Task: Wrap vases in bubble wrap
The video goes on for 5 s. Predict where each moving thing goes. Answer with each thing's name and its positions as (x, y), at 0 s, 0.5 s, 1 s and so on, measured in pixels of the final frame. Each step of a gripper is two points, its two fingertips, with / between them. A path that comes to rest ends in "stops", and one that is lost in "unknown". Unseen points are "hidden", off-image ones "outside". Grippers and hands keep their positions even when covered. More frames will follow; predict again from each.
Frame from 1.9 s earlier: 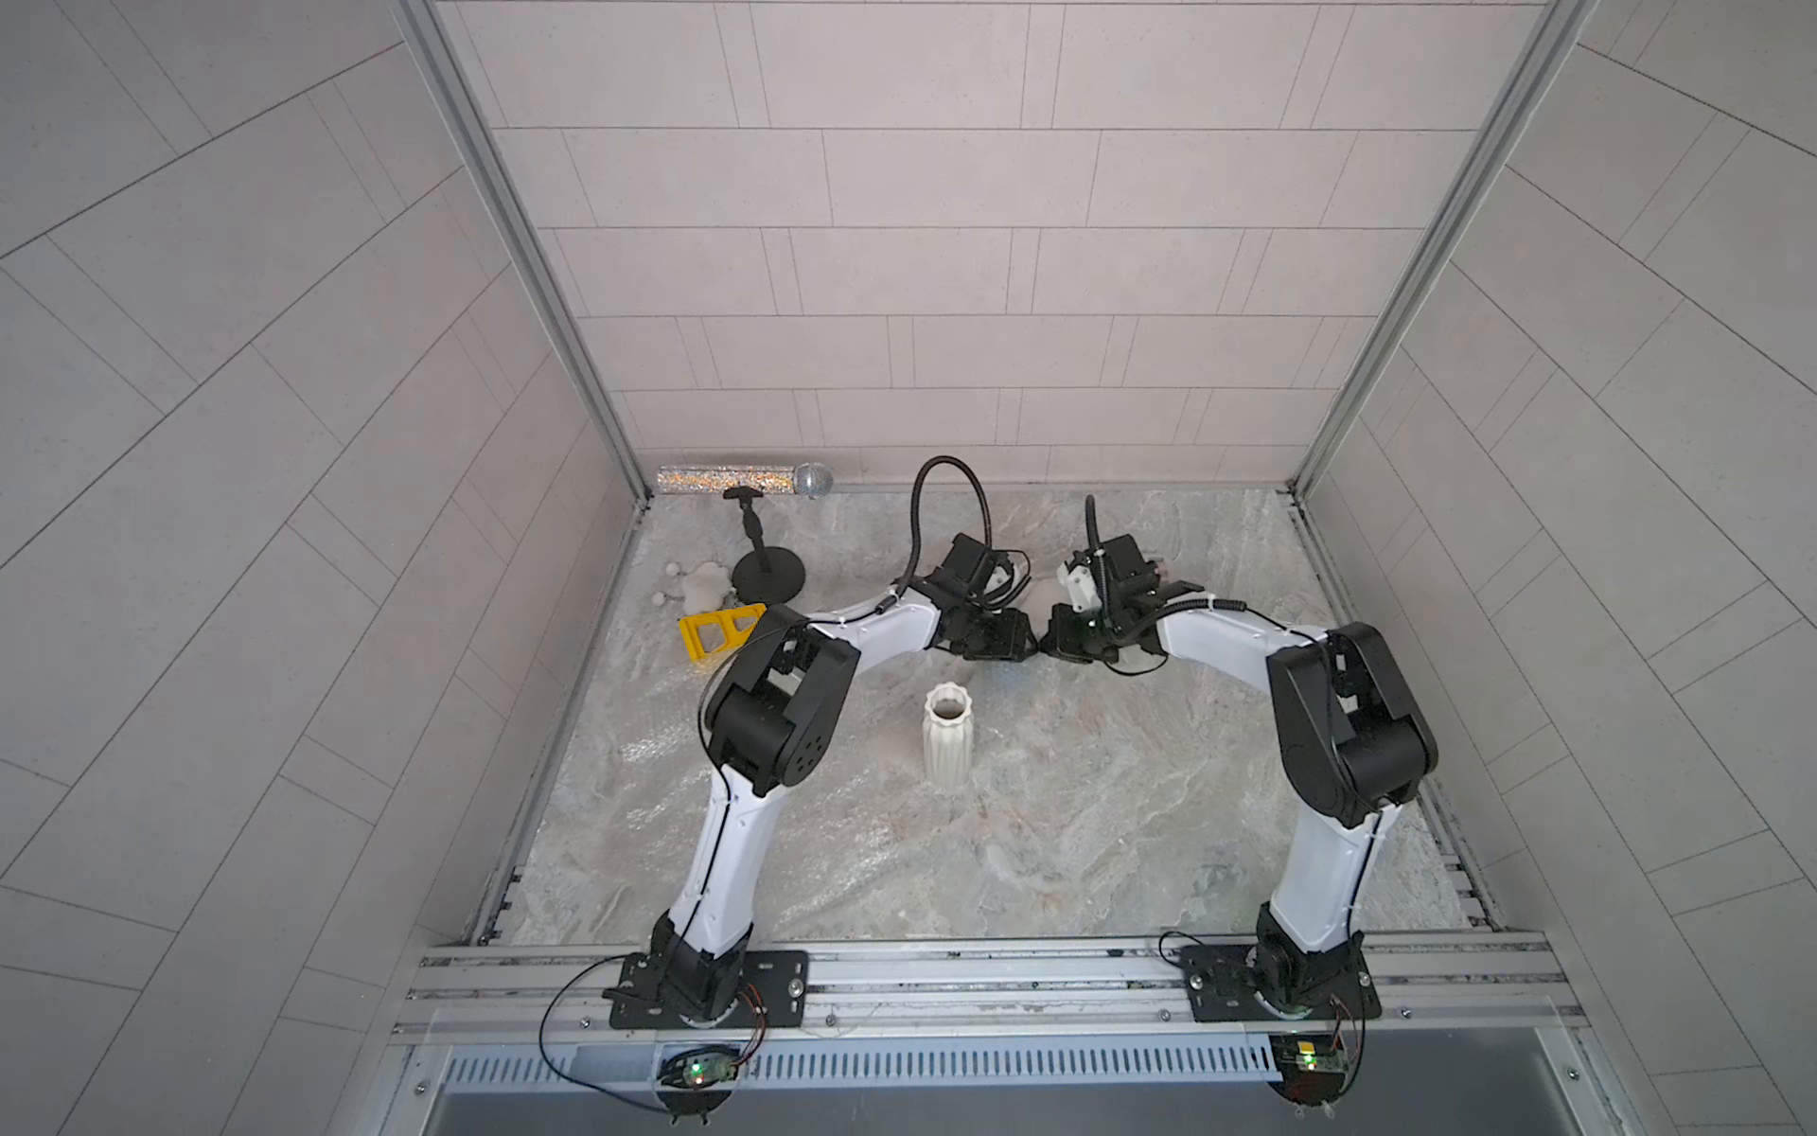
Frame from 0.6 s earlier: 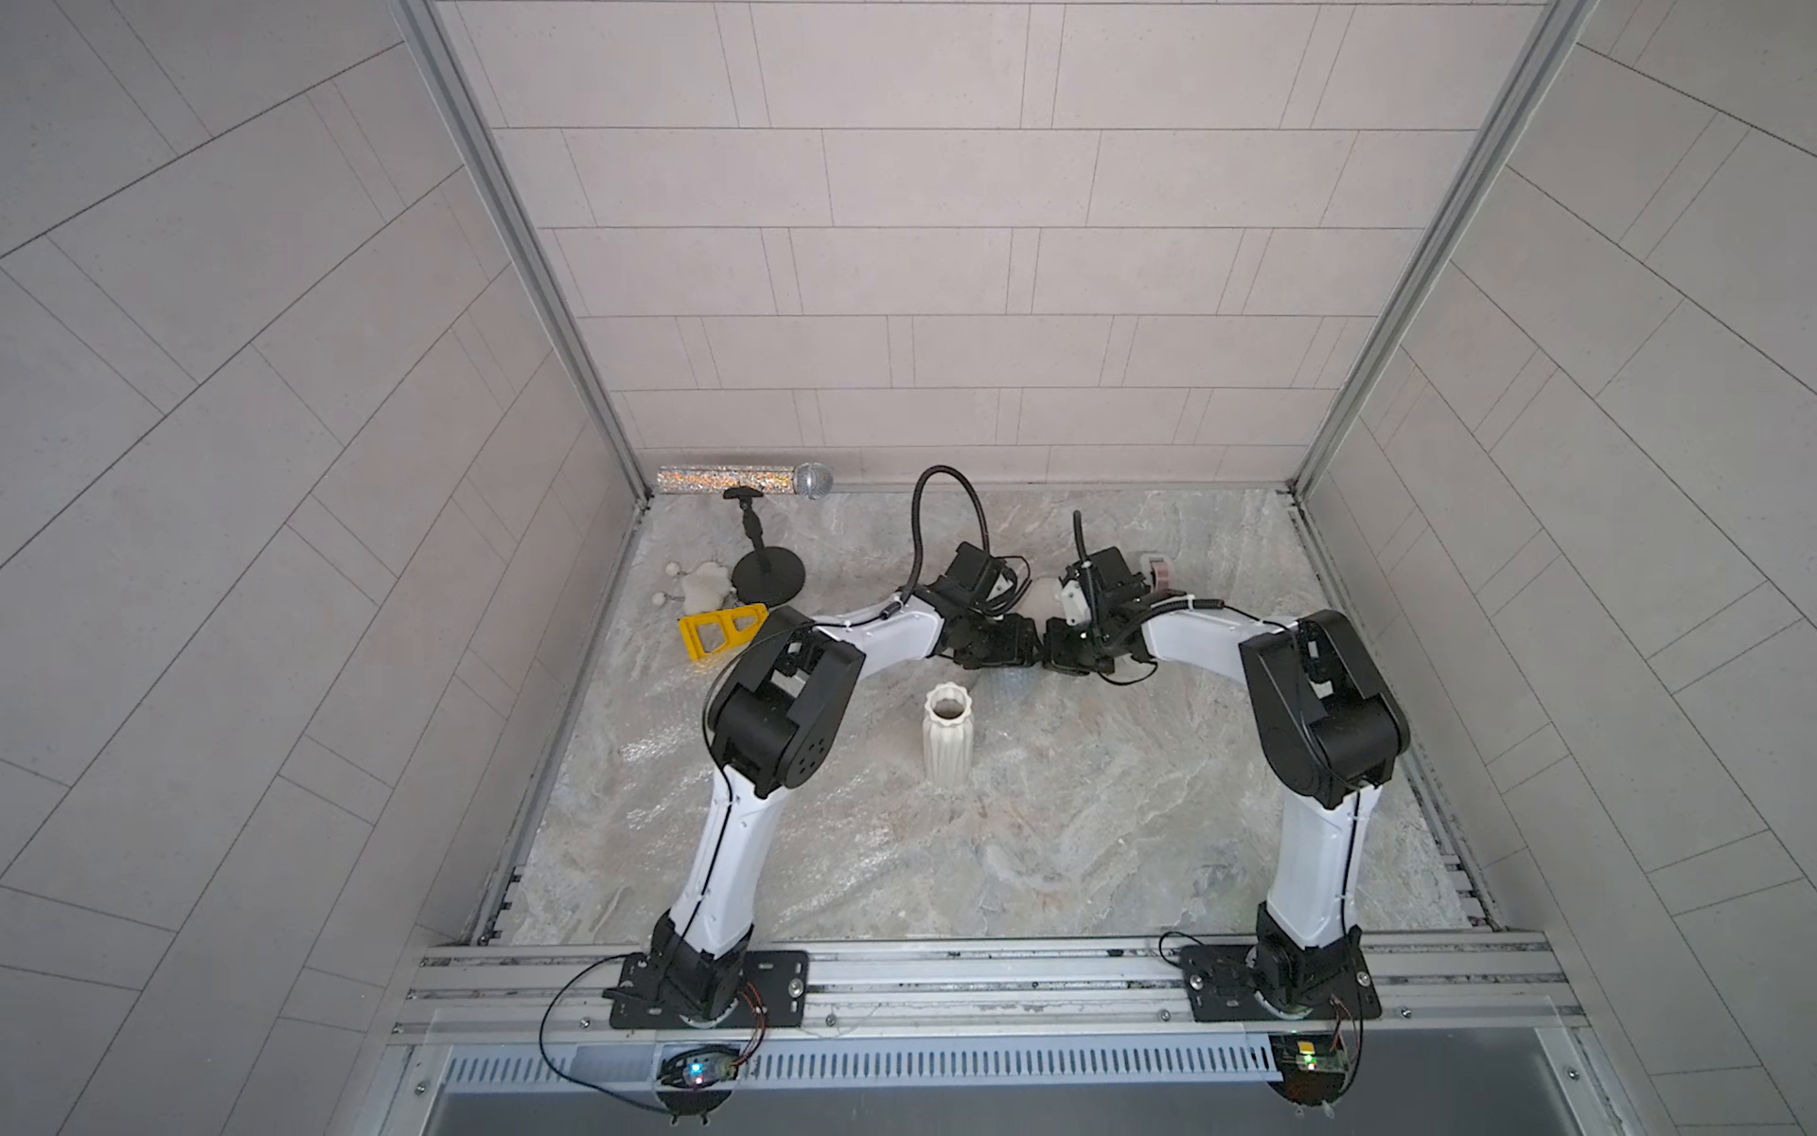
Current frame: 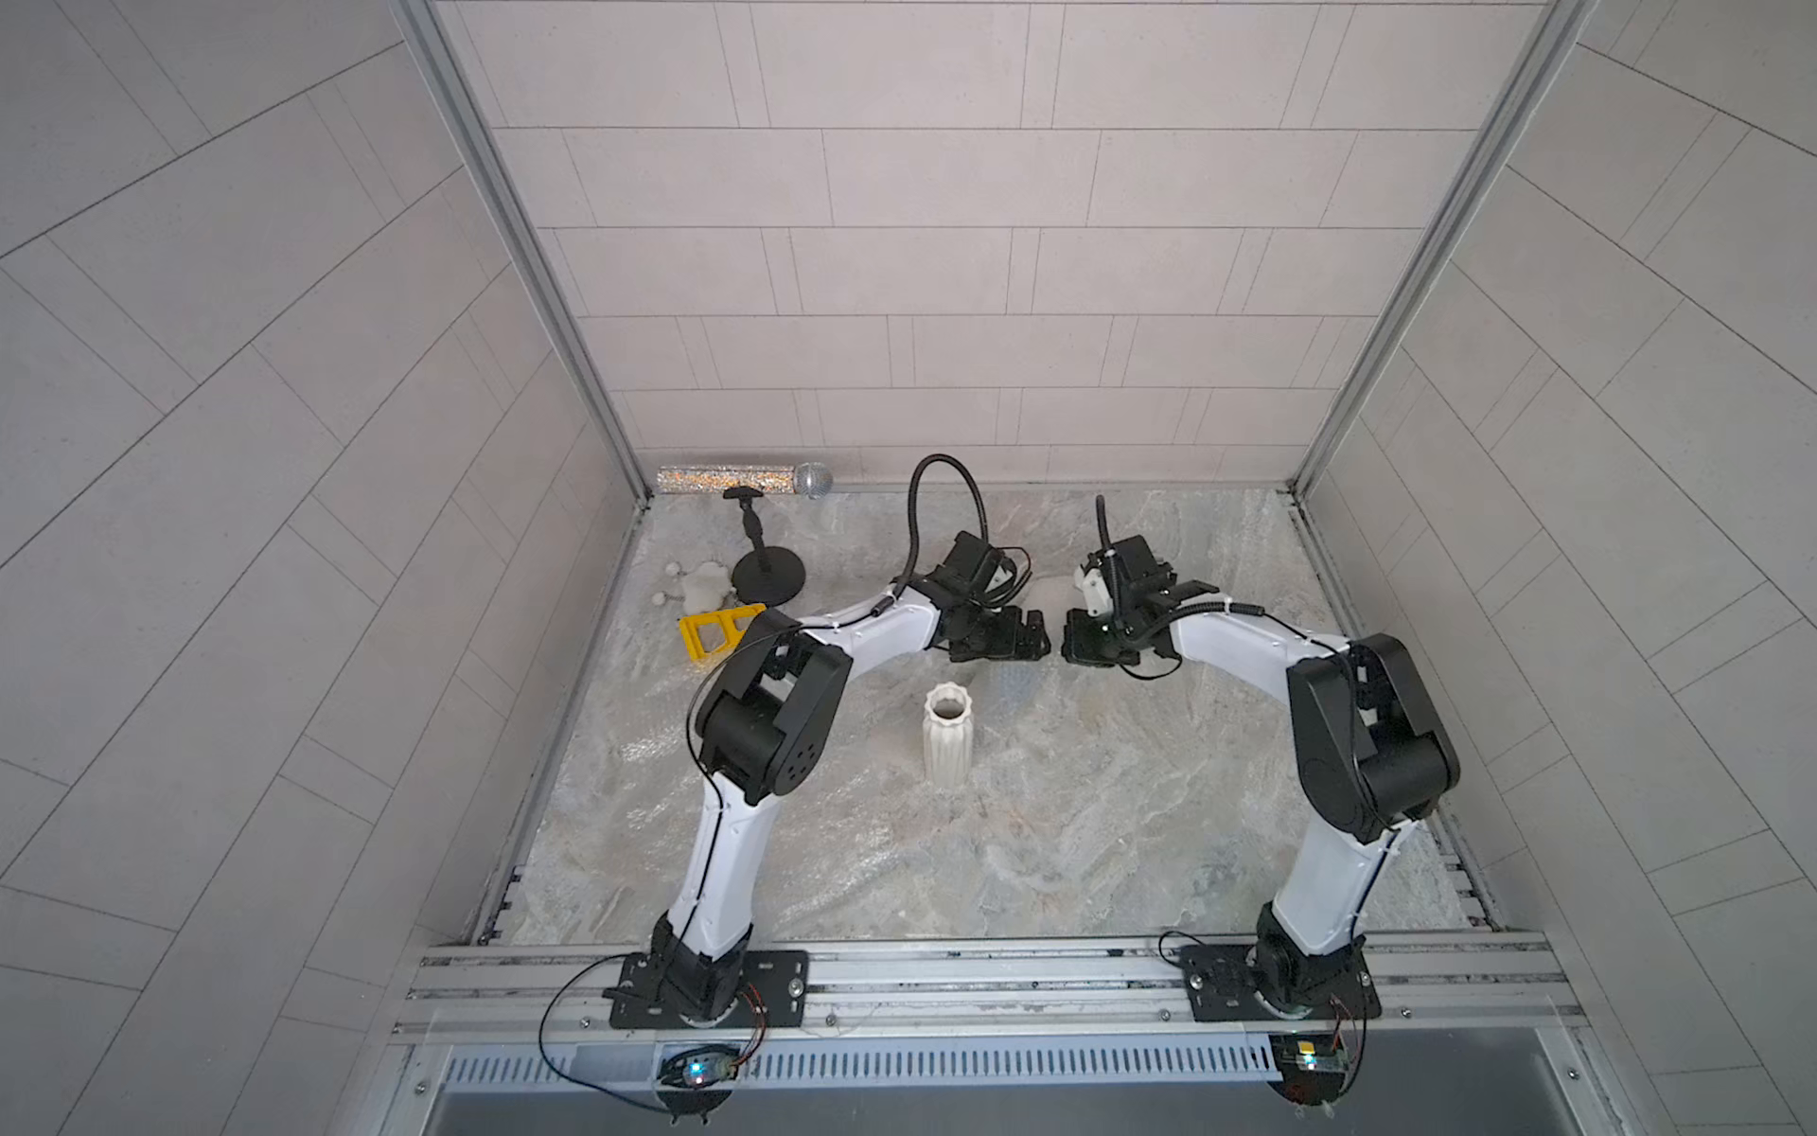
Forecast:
white ribbed vase: (948, 733) (948, 733) (948, 733) (948, 733) (948, 733) (948, 733) (948, 733) (948, 733) (948, 733) (950, 735) (990, 716)
bubble-wrapped blue vase: (1011, 676) (1009, 674) (1009, 672) (1014, 671) (1031, 673) (1060, 673) (1073, 668) stops
left gripper: (1045, 653)/(1042, 619) (1013, 618)/(1010, 580) (988, 600)/(985, 559) (967, 604)/(963, 562) (945, 603)/(939, 563) (937, 605)/(929, 565) (906, 603)/(894, 561) (863, 656)/(845, 613) (846, 688)/(828, 645) (858, 685)/(842, 645) (906, 679)/(896, 641)
right gripper: (1065, 656)/(1067, 625) (1033, 658)/(1039, 627) (1008, 653)/(1018, 622) (996, 651)/(1006, 619) (1002, 662)/(1008, 625) (1031, 662)/(1029, 620) (1046, 694)/(1030, 655) (1019, 767)/(980, 726) (981, 791)/(933, 751) (964, 781)/(915, 746) (1004, 751)/(955, 712)

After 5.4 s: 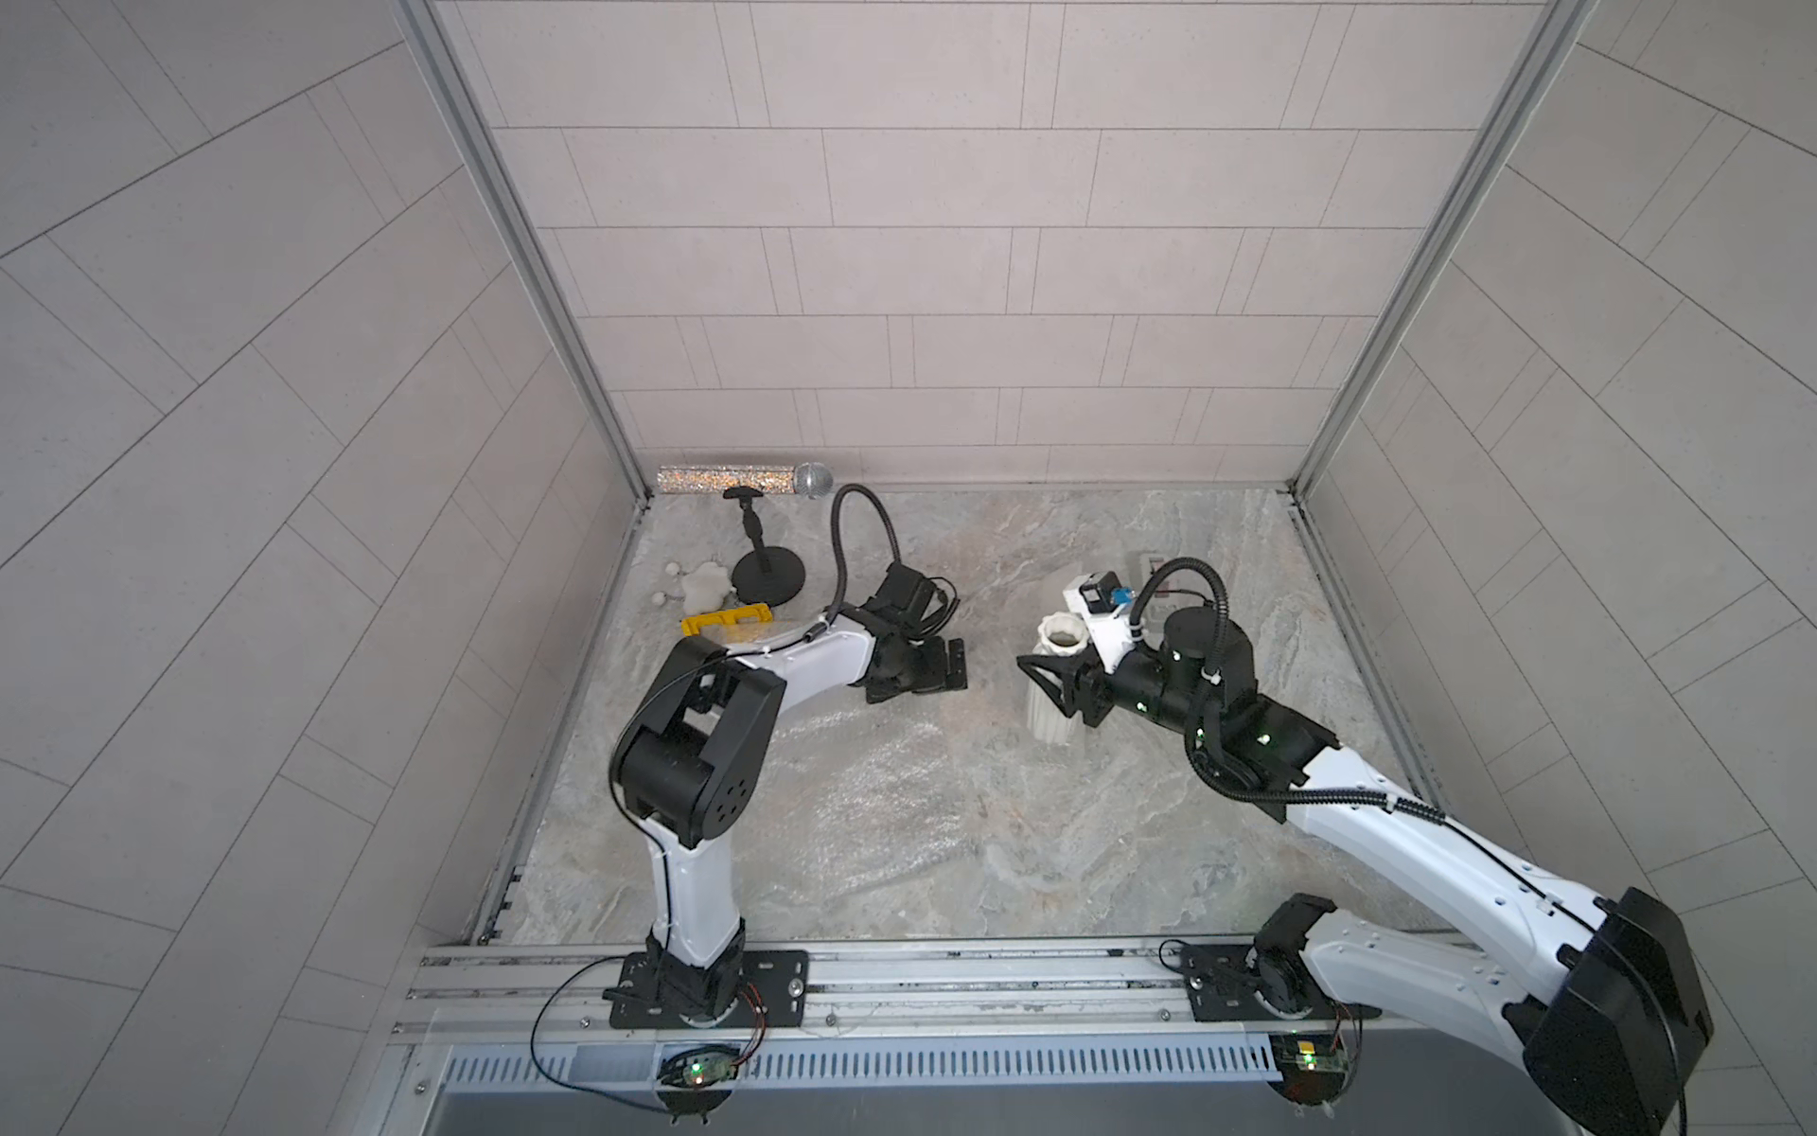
white ribbed vase: (1056, 679) (1076, 701) (1021, 744) (954, 769) (924, 773) (915, 775) stops
clear bubble wrap sheet: (889, 710) (923, 733) (916, 729) stops
left gripper: (965, 684)/(962, 645) (1028, 676)/(1030, 642) (894, 690)/(880, 648) (817, 741)/(793, 698) (802, 761)/(779, 720) (798, 764)/(775, 724) (799, 764)/(775, 723) (801, 769)/(776, 726) (803, 784)/(778, 741) stops
right gripper: (1065, 710)/(1016, 662) (1082, 729)/(1034, 682) (991, 754)/(986, 717) (896, 774)/(922, 741) (859, 783)/(882, 747) (847, 790)/(869, 751) (861, 795)/(882, 759) (879, 823)/(891, 792) (877, 897)/(866, 866) (880, 889)/(866, 861) (875, 866)/(860, 843)

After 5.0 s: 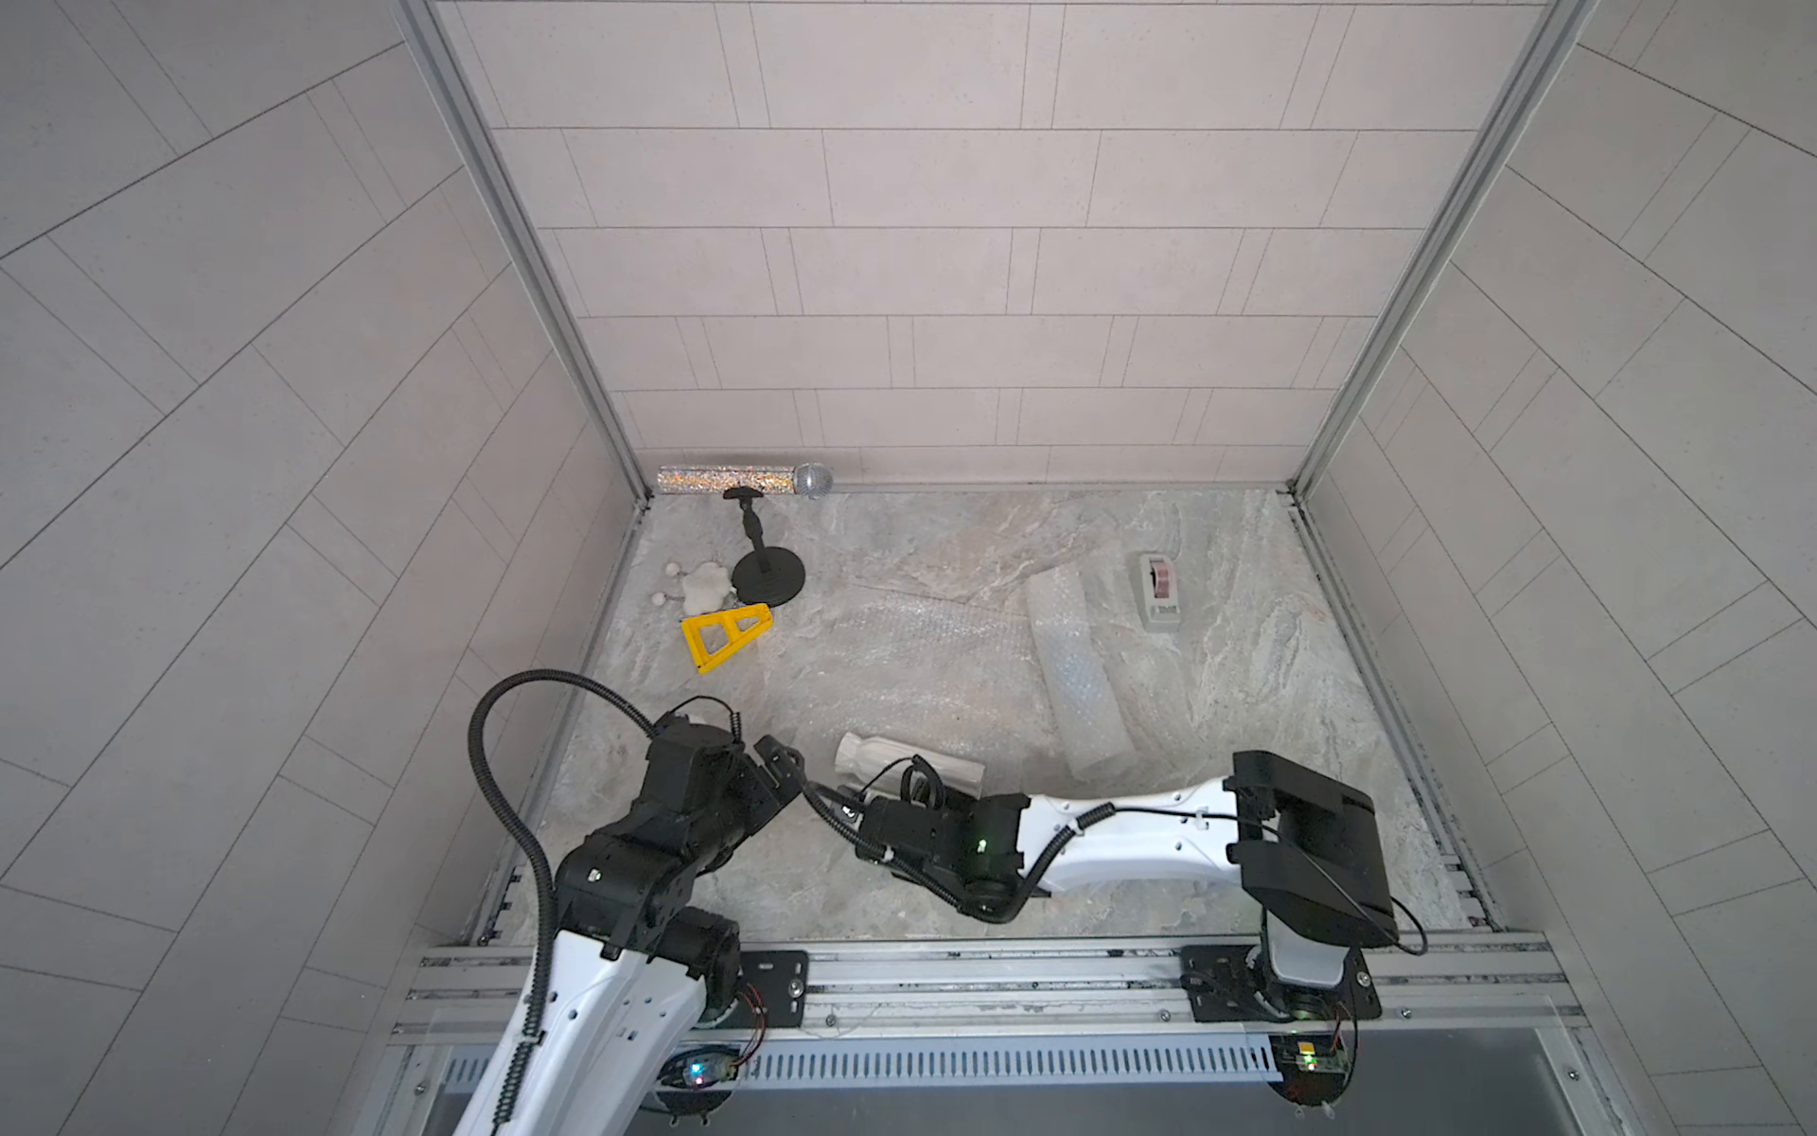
white ribbed vase: (911, 764) (917, 750) (928, 739) (945, 733) (957, 730) (957, 730) (955, 730) (941, 732) (914, 739) stops
clear bubble wrap sheet: (914, 719) (920, 701) (929, 692) (939, 691) (946, 695) (948, 699) (947, 705) (934, 713) (908, 725) stops
left gripper: (803, 781)/(778, 741) (818, 778)/(792, 733) (852, 763)/(829, 720) (891, 734)/(869, 695) (901, 717)/(878, 680) (903, 713)/(880, 676) (897, 709)/(871, 673) (875, 710)/(849, 673) (847, 721)/(822, 684) (866, 720)/(843, 683) (885, 719)/(863, 682)
right gripper: (875, 866)/(860, 843) (920, 818)/(906, 798) (943, 765)/(924, 738) (952, 733)/(928, 704) (959, 730)/(931, 700) (962, 751)/(931, 723) (952, 763)/(926, 741) (949, 763)/(924, 741) (931, 772)/(906, 749) stops

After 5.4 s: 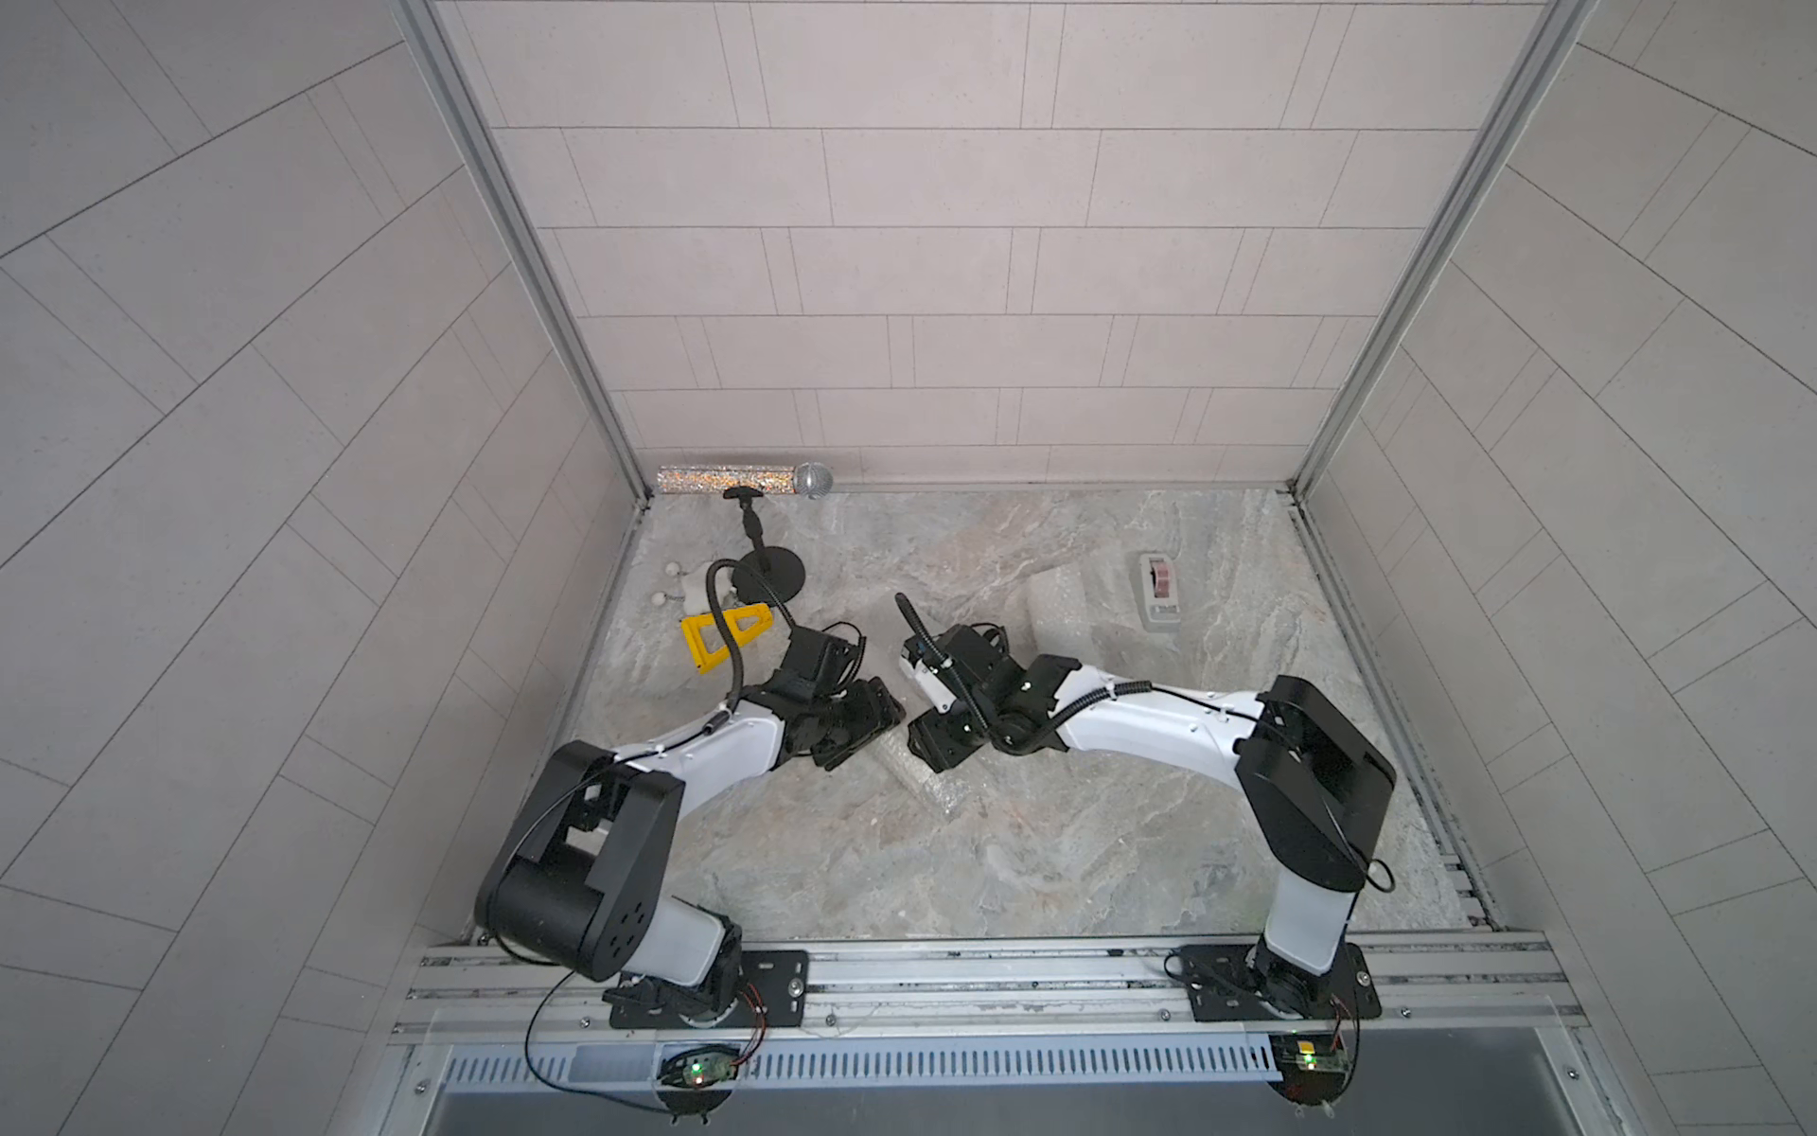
left gripper: (900, 719)/(880, 682) (909, 709)/(890, 675) (918, 701)/(898, 667) (924, 694)/(905, 660) (928, 689)/(911, 655) (931, 684)/(917, 650) (939, 695)/(925, 663) (939, 704)/(925, 672) stops
right gripper: (934, 770)/(908, 744) (943, 755)/(921, 727) (960, 741)/(940, 709) (974, 728)/(955, 694) (983, 718)/(964, 684) (991, 707)/(974, 673) (1007, 723)/(992, 691) (995, 737)/(978, 709) (963, 750)/(941, 726) stops

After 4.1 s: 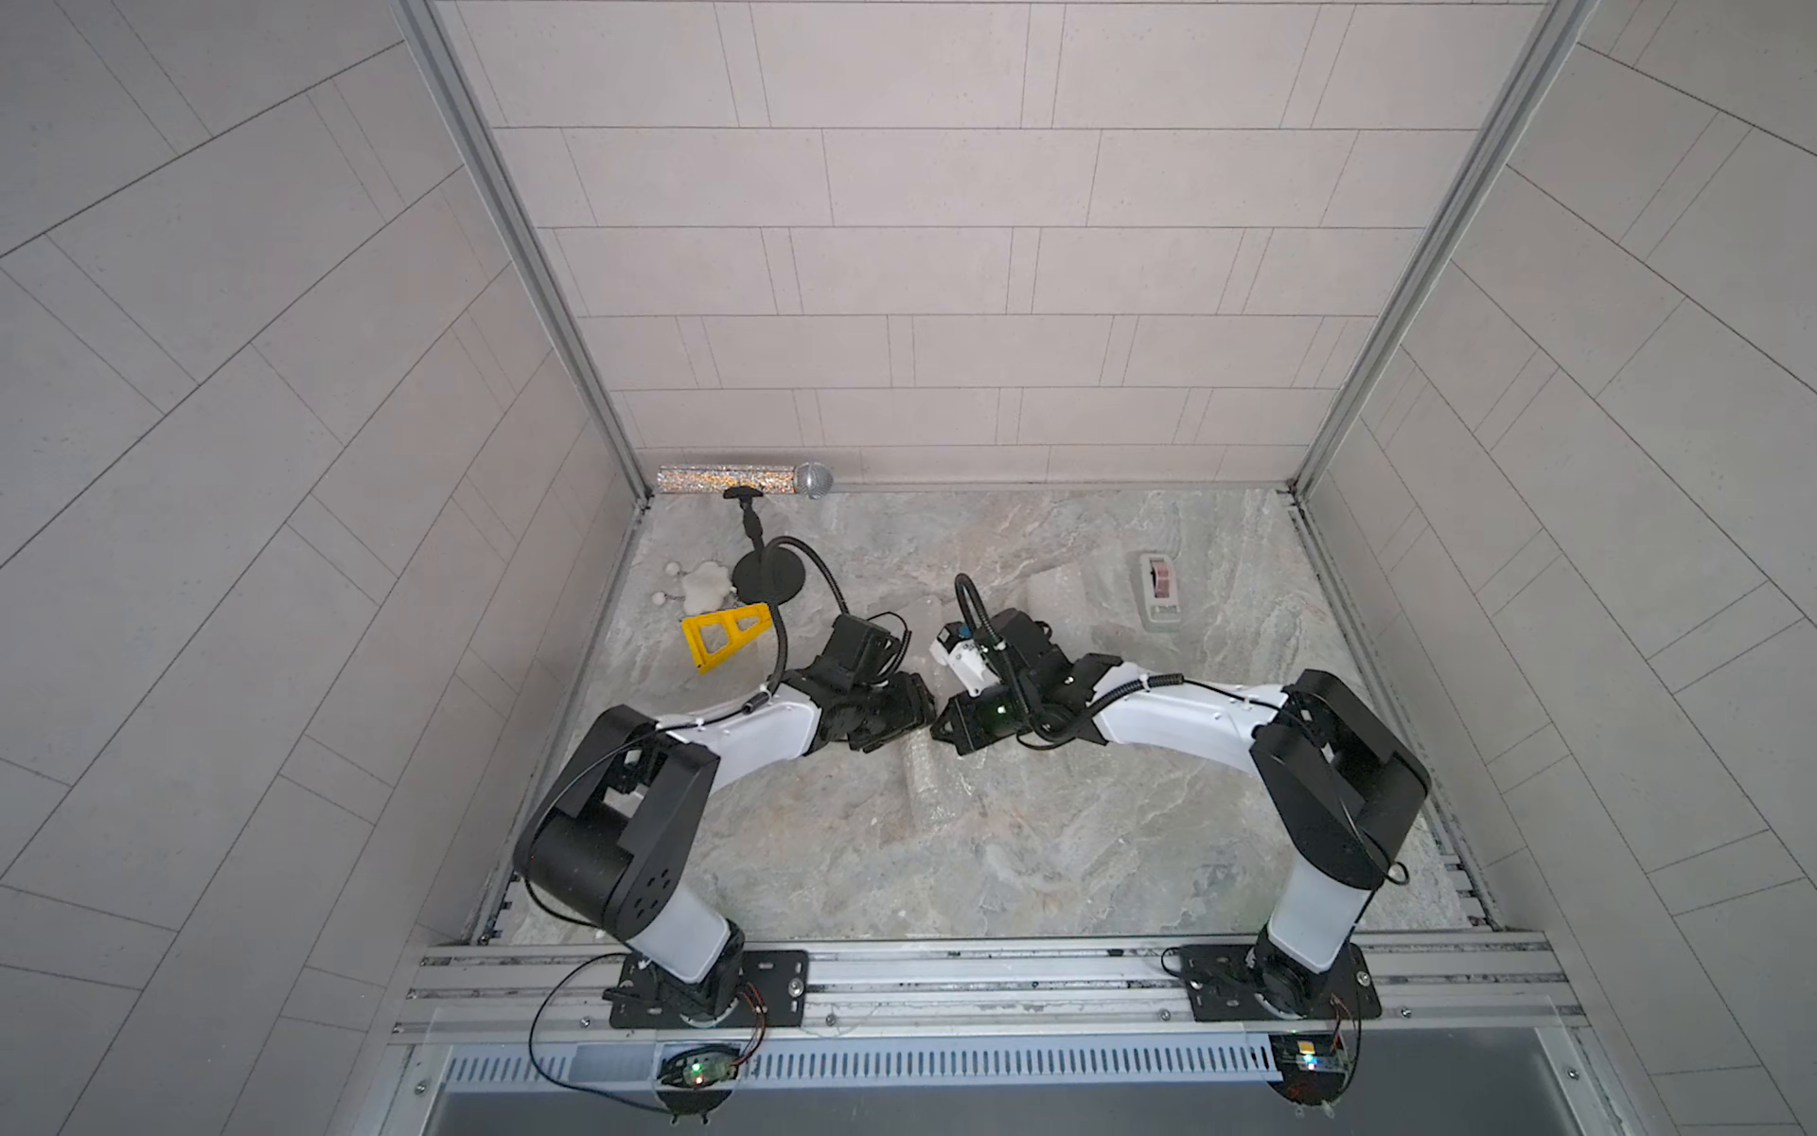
left gripper: (931, 716)/(920, 682) (937, 707)/(920, 673) (937, 714)/(920, 680) (937, 720)/(920, 686) (928, 730)/(911, 696) (935, 730)/(918, 705) (963, 738)/(946, 710) (982, 744)/(965, 713) stops
right gripper: (957, 753)/(934, 730) (954, 755)/(931, 733) (955, 759)/(931, 737) (957, 763)/(931, 740) (948, 770)/(921, 748) (955, 743)/(935, 729) (983, 716)/(964, 700) (1013, 716)/(992, 695) (1039, 753)/(1016, 727) (1003, 718)/(983, 692) (987, 713)/(967, 687)

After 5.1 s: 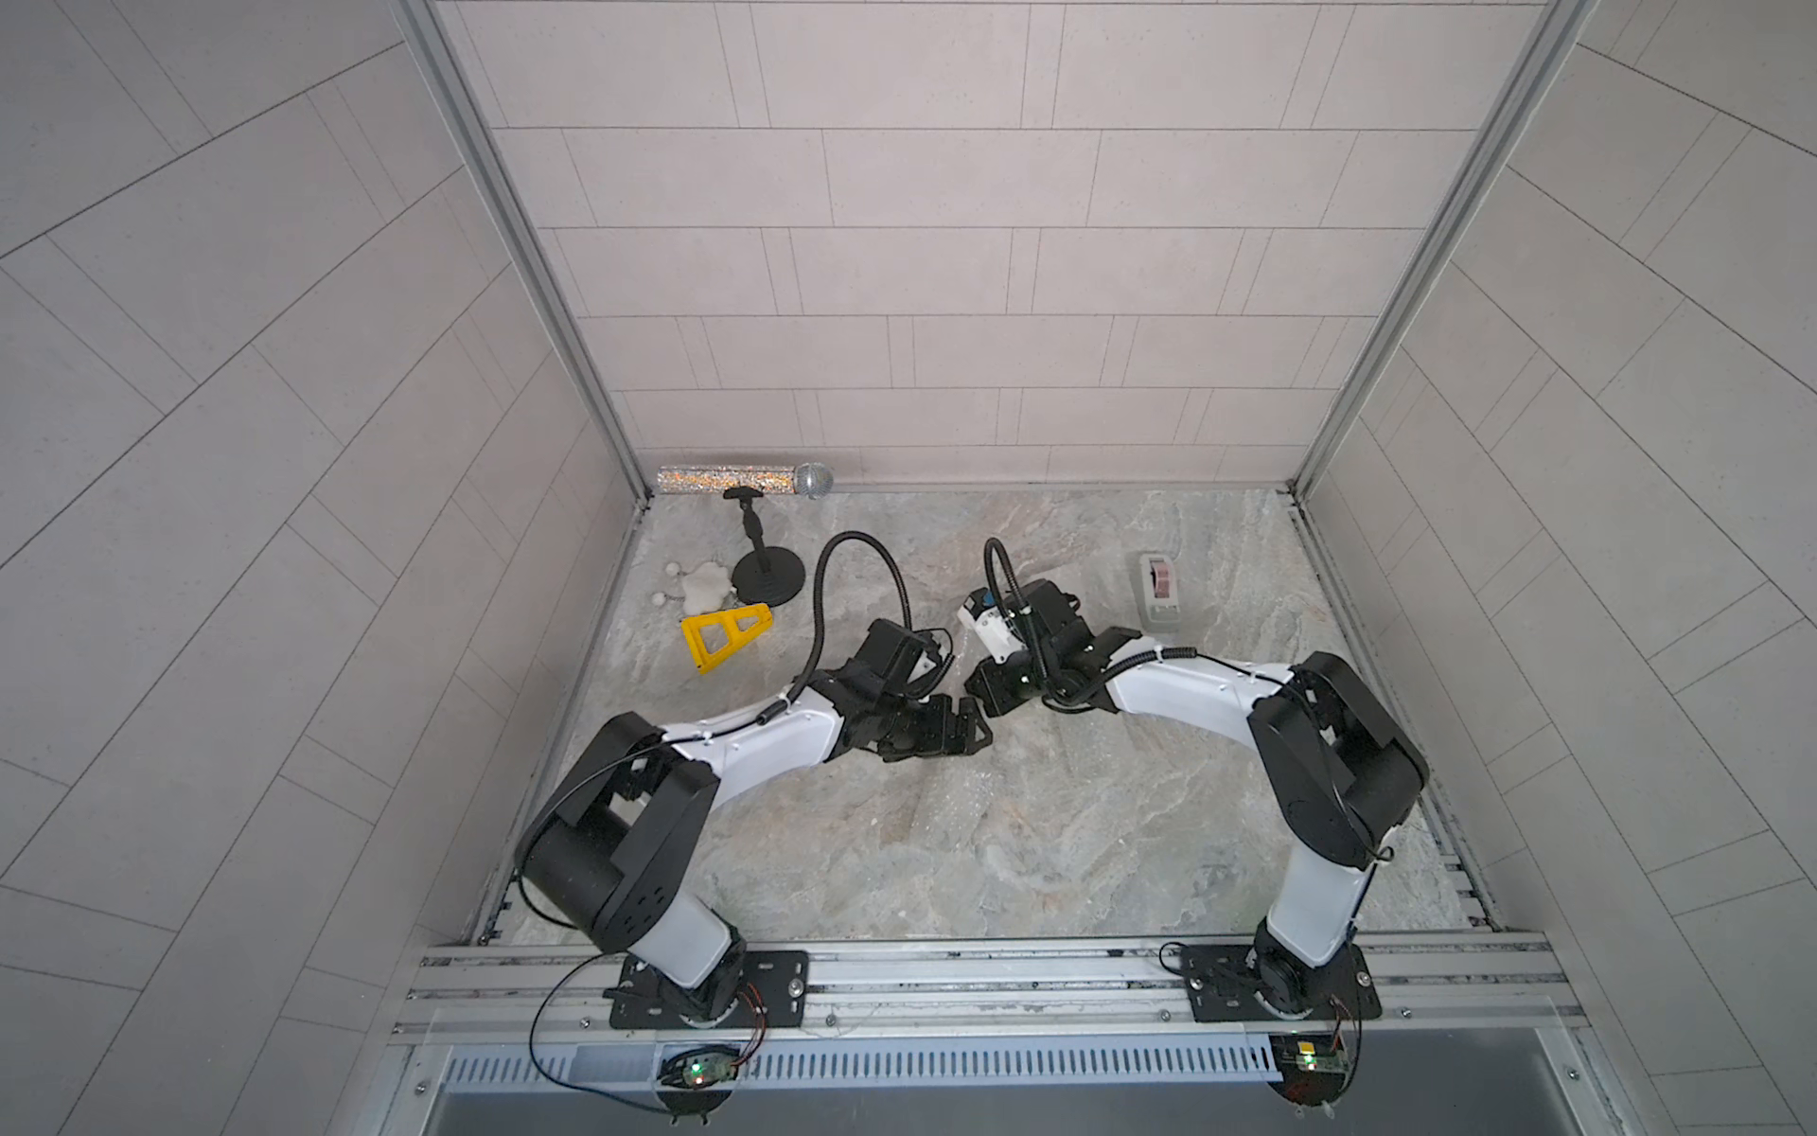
left gripper: (991, 744)/(977, 707) (972, 763)/(962, 740) (964, 782)/(967, 754) (962, 790)/(973, 758) stops
right gripper: (985, 713)/(965, 687) (987, 713)/(968, 687) (1001, 692)/(981, 670) (1091, 641)/(1070, 616) (1171, 593)/(1150, 573) (1178, 588)/(1158, 571) stops

